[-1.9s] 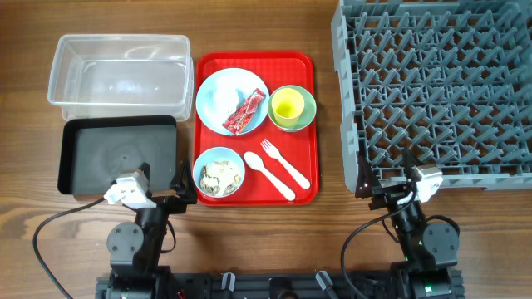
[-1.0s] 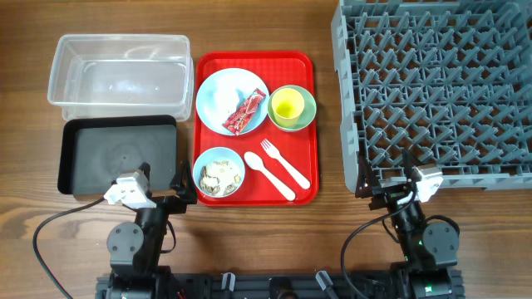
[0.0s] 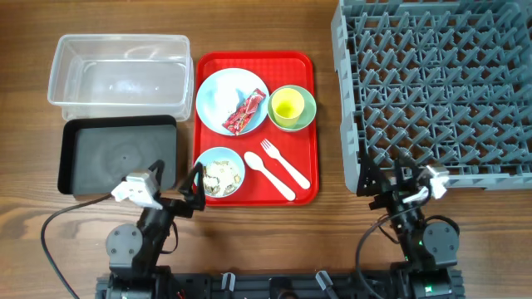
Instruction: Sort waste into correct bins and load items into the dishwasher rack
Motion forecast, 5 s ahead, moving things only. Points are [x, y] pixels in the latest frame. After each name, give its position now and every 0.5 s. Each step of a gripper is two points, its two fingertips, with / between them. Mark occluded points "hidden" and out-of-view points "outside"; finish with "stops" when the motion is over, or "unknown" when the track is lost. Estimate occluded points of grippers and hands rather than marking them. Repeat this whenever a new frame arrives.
yellow cup: [288, 105] [288, 105] [288, 105] [288, 105] [288, 106] [285, 103] [280, 96] [292, 113] [302, 128] [302, 130] [311, 133]
robot's left gripper: [162, 161]/[199, 164] [168, 141]/[203, 149] [180, 93]/[217, 86] [244, 94]/[282, 96] [265, 101]/[282, 102] [270, 106]/[270, 106] [259, 85]/[259, 85] [292, 122]/[292, 122] stops
robot's right gripper: [364, 156]/[394, 153] [359, 167]/[389, 154] [355, 132]/[396, 135] [342, 133]/[377, 138] [343, 150]/[375, 147] [343, 150]/[374, 148] [339, 147]/[369, 126] [313, 149]/[323, 115] [292, 155]/[302, 124] [300, 151]/[313, 123] [304, 150]/[315, 127]

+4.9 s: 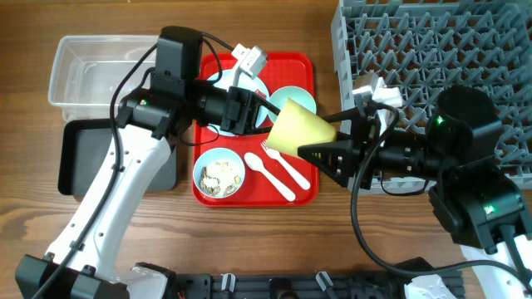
yellow cup: [300, 130] [356, 141] [399, 152] [387, 159] [376, 161] stops
light blue bowl: [219, 172] [219, 172] [219, 172] [219, 172] [219, 172] [219, 172] [219, 171] [214, 166] [185, 156] [161, 146] [158, 138]
rice and food scraps: [220, 178] [220, 178] [220, 178] [220, 178] [220, 178] [220, 178] [221, 177] [215, 172] [181, 162] [152, 157] [147, 166]
robot's left gripper: [293, 124]/[293, 125] [260, 100]/[259, 98] [251, 116]/[256, 110] [225, 133]/[243, 131] [219, 137]/[238, 135] [211, 143]/[238, 141] [237, 161]/[254, 159] [243, 166]/[243, 166] [209, 137]/[209, 137] [166, 132]/[166, 132] [154, 123]/[154, 123]
robot's right gripper: [302, 149]/[312, 126] [349, 162]/[373, 158] [385, 154]/[415, 165] [381, 151]/[409, 161] [368, 143]/[411, 159] [355, 98]/[394, 96] [344, 132]/[380, 129] stops

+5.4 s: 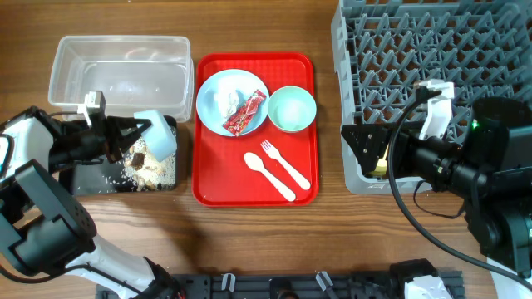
light blue bowl: [155, 135] [153, 133] [156, 140] [162, 152] [194, 162] [220, 164] stops
red wrapper: [244, 112] [244, 112] [244, 112] [244, 112] [244, 112] [244, 112] [244, 112] [244, 112] [244, 112] [244, 112] [234, 107]
robot's left gripper: [151, 123]/[151, 123] [148, 122]/[148, 122] [155, 123]/[155, 123] [161, 133]/[161, 133] [215, 153]/[216, 153] [229, 165]/[245, 162] [214, 100]/[253, 96] [226, 109]/[238, 108] [215, 94]/[215, 94] [146, 82]/[182, 69] [228, 97]/[261, 104]
robot's right gripper: [344, 130]/[380, 127] [344, 129]/[380, 127] [344, 129]/[380, 127] [344, 130]/[380, 127] [344, 130]/[380, 128] [344, 131]/[380, 128] [344, 131]/[380, 129] [340, 128]/[376, 128] [344, 133]/[380, 131] [344, 137]/[381, 135] [344, 140]/[380, 139]

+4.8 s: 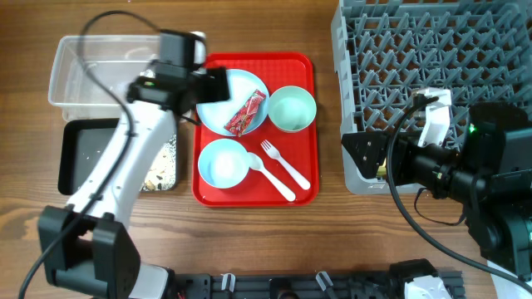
red wrapper: [244, 112] [219, 98] [195, 84] [175, 73] hidden hidden hidden [134, 88] stops
robot's left gripper: [198, 84]/[232, 83] [233, 118]/[257, 123] [241, 116]/[241, 116] [162, 75]/[166, 74] [155, 86]/[187, 74] [181, 112]/[225, 110] [178, 125]/[225, 123] [178, 125]/[225, 123] [169, 134]/[218, 133] [139, 124]/[188, 129] [146, 157]/[189, 161]
robot's right gripper: [344, 139]/[380, 137] [344, 140]/[380, 139] [344, 140]/[380, 139] [344, 141]/[380, 139] [345, 142]/[381, 140] [350, 138]/[390, 137] [348, 130]/[388, 132] [336, 122]/[374, 130] [324, 107]/[360, 116] [320, 94]/[354, 102] [320, 94]/[354, 102]

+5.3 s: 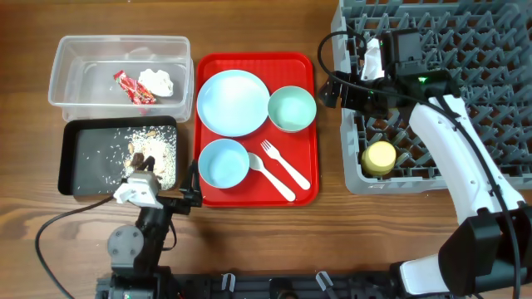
white plastic fork: [285, 164] [285, 164] [285, 164] [285, 164] [286, 164] [288, 163] [319, 140] [360, 112] [365, 111] hidden hidden
robot's right gripper: [320, 94]/[354, 102] [320, 94]/[354, 102] [293, 123]/[317, 125] [277, 163]/[297, 155] [280, 173]/[298, 164] [291, 169]/[295, 167] [301, 157]/[305, 155] [372, 105]/[378, 105] [337, 120]/[364, 116] [265, 175]/[281, 162] [274, 179]/[281, 173]

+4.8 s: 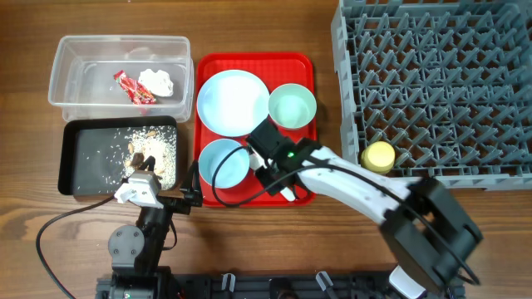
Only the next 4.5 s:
light blue bowl: [224, 164] [224, 164] [224, 164] [224, 164] [224, 164] [224, 164] [228, 163] [283, 151] [376, 111] [422, 95]
white plastic spoon: [269, 175] [280, 163] [334, 127] [364, 108] [359, 110] [357, 111] [357, 111] [357, 111] [357, 111] hidden
robot's right gripper: [267, 180]/[280, 170] [282, 175]/[285, 173] [329, 127]/[335, 126] [357, 110]/[374, 110] [288, 135]/[308, 128] [240, 156]/[253, 156] [247, 165]/[250, 166] [292, 155]/[292, 155] [419, 119]/[420, 119] [448, 102]/[448, 102]

